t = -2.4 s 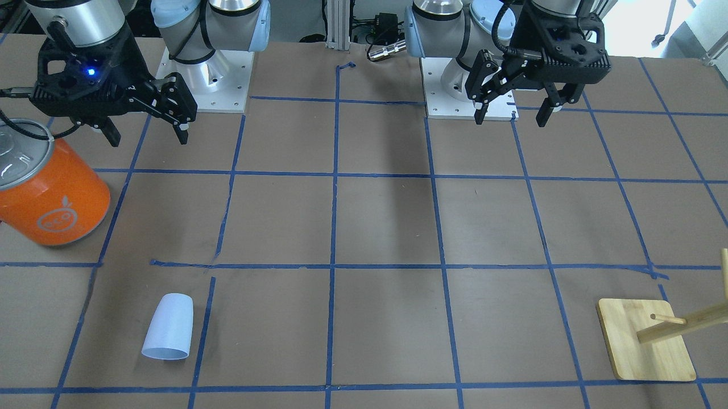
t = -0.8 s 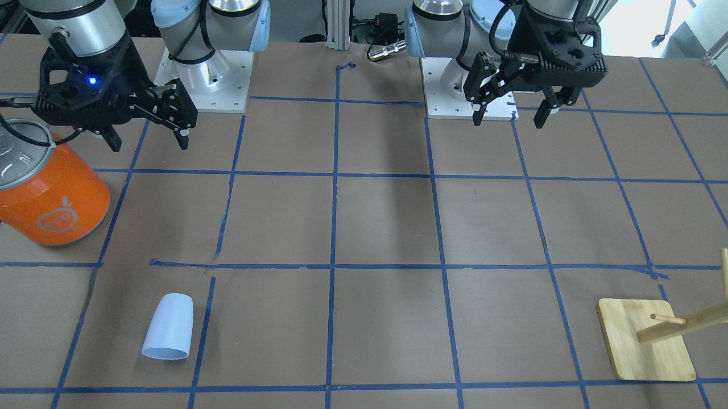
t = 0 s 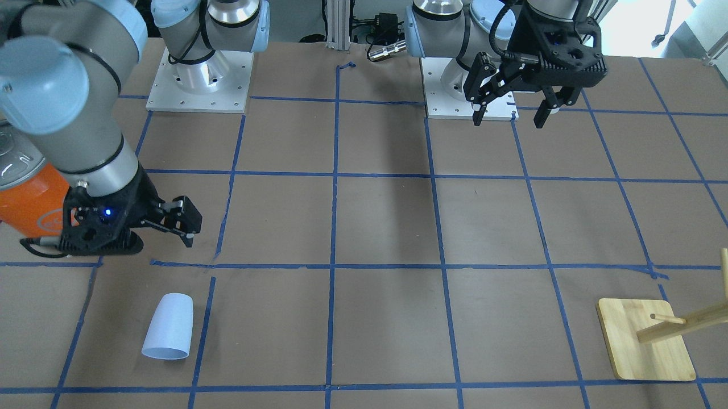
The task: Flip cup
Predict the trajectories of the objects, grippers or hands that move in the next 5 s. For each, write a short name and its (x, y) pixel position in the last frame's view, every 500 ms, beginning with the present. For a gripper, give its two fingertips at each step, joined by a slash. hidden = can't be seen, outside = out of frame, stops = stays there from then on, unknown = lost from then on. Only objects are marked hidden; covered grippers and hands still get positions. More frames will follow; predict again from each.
light blue cup: (168, 327) (172, 329) (175, 331) (178, 333) (180, 337) (204, 338) (245, 337) (285, 337) (322, 324) (351, 304) (360, 298)
robot's left gripper: (534, 126)/(478, 124) (534, 126)/(478, 124) (534, 126)/(478, 124) (534, 126)/(478, 124) (535, 126)/(478, 124) (534, 126)/(478, 124) (535, 126)/(478, 124) (534, 126)/(478, 124) (533, 127)/(477, 124) (516, 134)/(463, 127) (520, 136)/(468, 129)
robot's right gripper: (189, 242)/(133, 244) (199, 301)/(149, 298) (204, 318)/(159, 310) (207, 329)/(164, 320) (205, 341)/(161, 332) (198, 355)/(160, 347) (230, 356)/(189, 351) (308, 340)/(266, 345) (337, 320)/(299, 336) (366, 293)/(348, 323) (380, 278)/(383, 309)

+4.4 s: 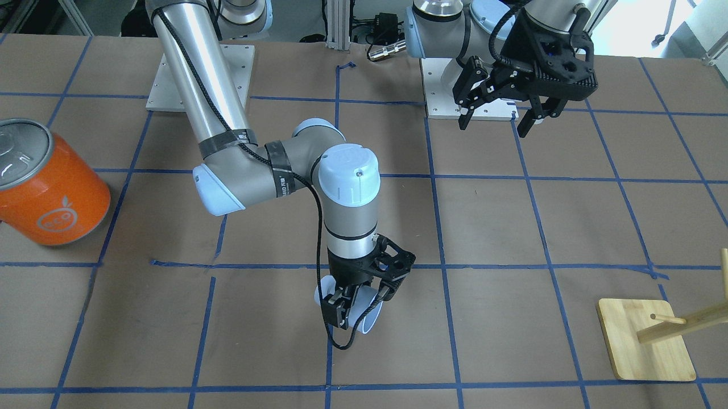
light blue cup: (349, 304) (359, 298) (369, 293) (378, 287) stops
robot's left gripper: (517, 134)/(463, 127) (519, 135)/(466, 129) (527, 149)/(482, 139) (524, 188)/(492, 178) (507, 223)/(484, 211) (480, 253)/(466, 236) (442, 278)/(436, 257) (412, 289)/(410, 269) (399, 287)/(397, 269) (382, 281)/(380, 271) (376, 275)/(376, 274)
robot's right gripper: (364, 296)/(343, 325) (380, 279)/(381, 310) (381, 272)/(387, 302) (384, 265)/(392, 300) (386, 249)/(390, 286) (314, 242)/(286, 282) (213, 234)/(150, 251) (192, 189)/(131, 185) (195, 177)/(138, 171) (189, 166)/(132, 159) (187, 159)/(128, 151)

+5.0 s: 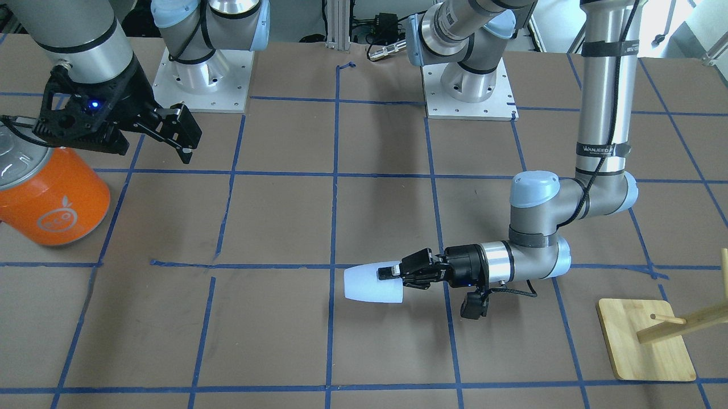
light blue cup: (374, 284) (404, 294) (444, 309) (497, 323) (514, 312) (519, 315) (523, 317) stops
robot's left gripper: (377, 275)/(377, 274) (381, 265)/(381, 264) (439, 311)/(437, 311) (484, 319)/(481, 319) (499, 305)/(497, 305) (504, 312)/(502, 311) (506, 314)/(503, 313) (510, 313)/(508, 312) (528, 312)/(497, 304) (547, 261)/(495, 250) (536, 180)/(481, 172)

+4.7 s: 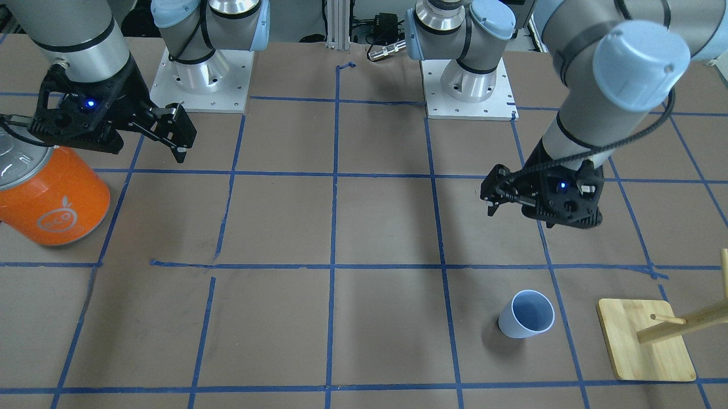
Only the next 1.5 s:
robot's left gripper: (545, 223)/(491, 213) (531, 163)/(474, 156) (524, 143)/(468, 136) (534, 132)/(476, 127)

